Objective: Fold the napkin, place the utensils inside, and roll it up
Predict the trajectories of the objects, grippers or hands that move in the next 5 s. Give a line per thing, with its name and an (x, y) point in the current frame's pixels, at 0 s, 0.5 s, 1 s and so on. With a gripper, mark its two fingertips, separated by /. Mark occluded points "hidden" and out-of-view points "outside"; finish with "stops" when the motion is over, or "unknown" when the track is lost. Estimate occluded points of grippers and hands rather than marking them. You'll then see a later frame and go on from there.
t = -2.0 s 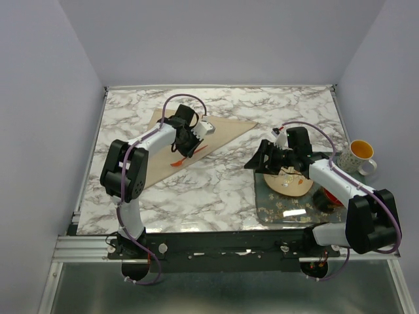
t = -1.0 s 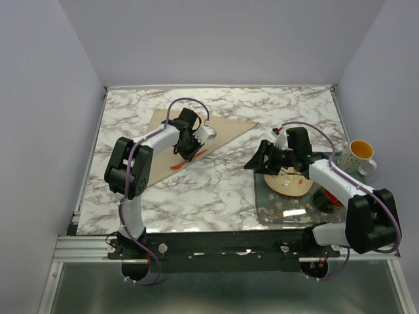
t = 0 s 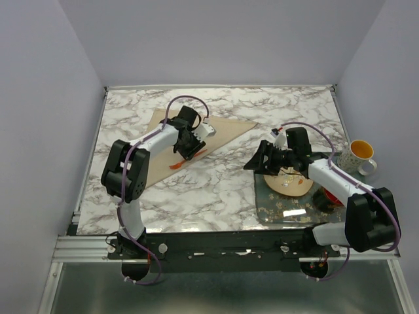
robot's left gripper: (186, 153)/(191, 159) (155, 127)/(178, 132) (116, 192)/(125, 173) (114, 213)/(114, 195) (113, 208)/(112, 191) (110, 208)/(111, 187) (104, 201)/(108, 183) (114, 194)/(117, 181) (118, 198)/(121, 188) (119, 192)/(122, 182) (120, 201)/(122, 194)
robot's right gripper: (245, 167)/(255, 171) (245, 166)/(255, 169) (240, 168)/(250, 168) (235, 172)/(245, 171) (234, 172)/(244, 171) (233, 173)/(244, 172) (231, 178)/(242, 175) (232, 176)/(245, 175) (232, 175)/(244, 175) (235, 174)/(247, 171) (236, 176)/(247, 173)

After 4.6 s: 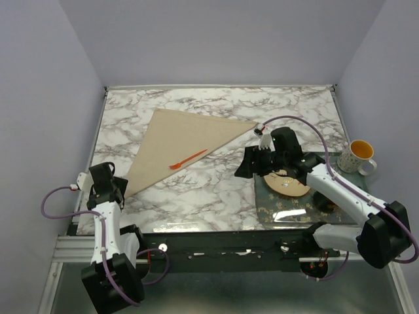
beige cloth napkin: (179, 147) (179, 147) (179, 147) (179, 147) (180, 146) (184, 143) (189, 139) (191, 138) stops
robot's left gripper: (119, 194)/(123, 183) (120, 201)/(122, 194) (119, 202)/(121, 194) (114, 200)/(116, 192) (116, 197)/(116, 197) (121, 179)/(121, 179) (159, 134)/(159, 134) (170, 129)/(170, 129) (181, 127)/(181, 127) (196, 127)/(196, 127) (200, 129)/(200, 129)
robot's right gripper: (235, 174)/(247, 171) (236, 177)/(248, 173) (236, 177)/(248, 173) (236, 177)/(248, 173) (236, 177)/(248, 173) (236, 176)/(248, 172) (237, 174)/(250, 170) (239, 169)/(252, 165) (239, 166)/(252, 163) stops

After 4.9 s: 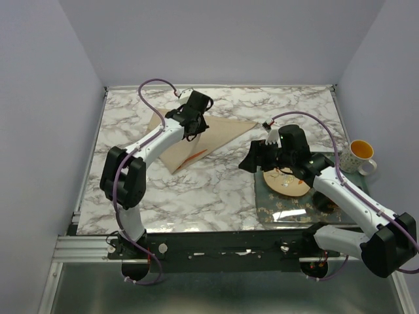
beige cloth napkin: (192, 137) (192, 137) (192, 137) (192, 137) (192, 137) (192, 137) (192, 137) (192, 137) (192, 137) (189, 137) (183, 139)
robot's left gripper: (200, 129)/(200, 129) (205, 130)/(205, 130) (207, 134)/(207, 134) (207, 136)/(207, 136) (197, 138)/(216, 134) (192, 148)/(207, 144) (191, 144)/(205, 138) (186, 137)/(200, 130) (181, 139)/(195, 132) (162, 152)/(174, 141) (155, 159)/(167, 147)
robot's right gripper: (240, 165)/(253, 162) (240, 165)/(253, 163) (241, 166)/(254, 163) (244, 164)/(258, 163) (249, 139)/(263, 141) (247, 121)/(259, 126) (251, 120)/(261, 126) (250, 119)/(257, 124) (251, 122)/(251, 122) (229, 114)/(229, 114) (205, 130)/(205, 130)

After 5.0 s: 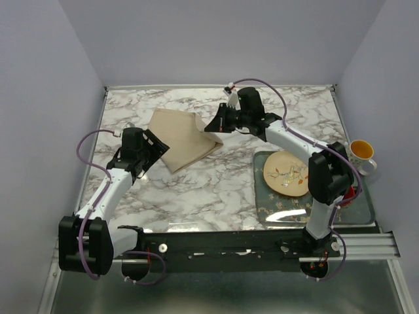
robot's left gripper: (155, 159)/(167, 147) (151, 167)/(163, 154) (150, 171)/(162, 158) (148, 168)/(160, 156) (147, 167)/(158, 155) (148, 167)/(159, 155) (149, 168)/(161, 155) (171, 160)/(174, 158) (177, 158)/(178, 157) (173, 165)/(174, 165) (170, 152)/(175, 149)
robot's right gripper: (206, 130)/(206, 130) (187, 140)/(187, 140) (178, 148)/(178, 148) (177, 141)/(177, 141) (171, 146)/(171, 146) (174, 160)/(174, 160) (171, 161)/(176, 160) (198, 135)/(203, 135) (205, 145)/(206, 145) stops

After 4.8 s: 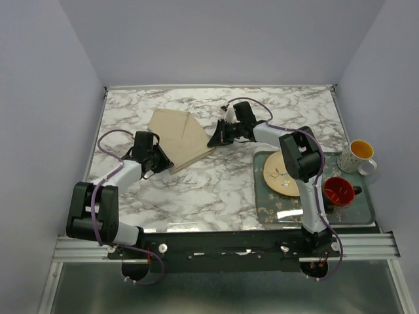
beige cloth napkin: (180, 140) (180, 140) (180, 140) (180, 140) (186, 147) (196, 158) stops
robot's left gripper: (171, 164)/(172, 163) (177, 140)/(179, 139) (189, 146)/(189, 146) (189, 152)/(189, 152) (196, 157)/(196, 157) (208, 172)/(208, 172) (208, 162)/(221, 168) (218, 174)/(222, 179) (215, 173)/(219, 179) (214, 176)/(219, 181) (210, 179)/(215, 185)
robot's right gripper: (208, 146)/(208, 146) (206, 143)/(207, 143) (219, 146)/(221, 146) (225, 151)/(226, 151) (227, 155)/(229, 155) (230, 157)/(232, 157) (242, 156)/(243, 156) (260, 161)/(262, 161) stops

